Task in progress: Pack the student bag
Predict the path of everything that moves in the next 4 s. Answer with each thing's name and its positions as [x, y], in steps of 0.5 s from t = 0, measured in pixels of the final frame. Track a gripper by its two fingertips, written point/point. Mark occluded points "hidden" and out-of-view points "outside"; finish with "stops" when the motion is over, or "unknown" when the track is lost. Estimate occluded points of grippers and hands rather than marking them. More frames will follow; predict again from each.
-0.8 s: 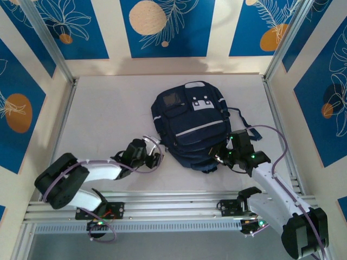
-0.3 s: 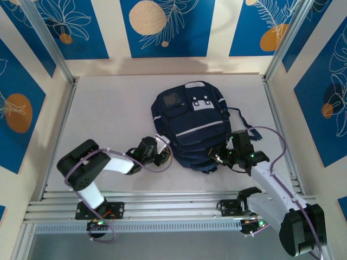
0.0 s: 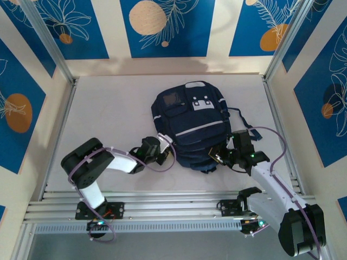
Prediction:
robot's left gripper: [166, 148]/[167, 148] [163, 147]/[163, 147] [159, 140]/[159, 140] [146, 134]/[156, 138] [124, 134]/[144, 136] [121, 128]/[141, 133] [98, 129]/[118, 131] [102, 130]/[121, 131] [105, 122]/[123, 124]
robot's right gripper: [211, 153]/[212, 155] [212, 153]/[212, 154] [213, 152]/[213, 153] [212, 153]/[212, 153] [191, 152]/[191, 152] [193, 138]/[211, 140] [208, 127]/[227, 119] [227, 127]/[245, 128] [220, 119]/[237, 118]

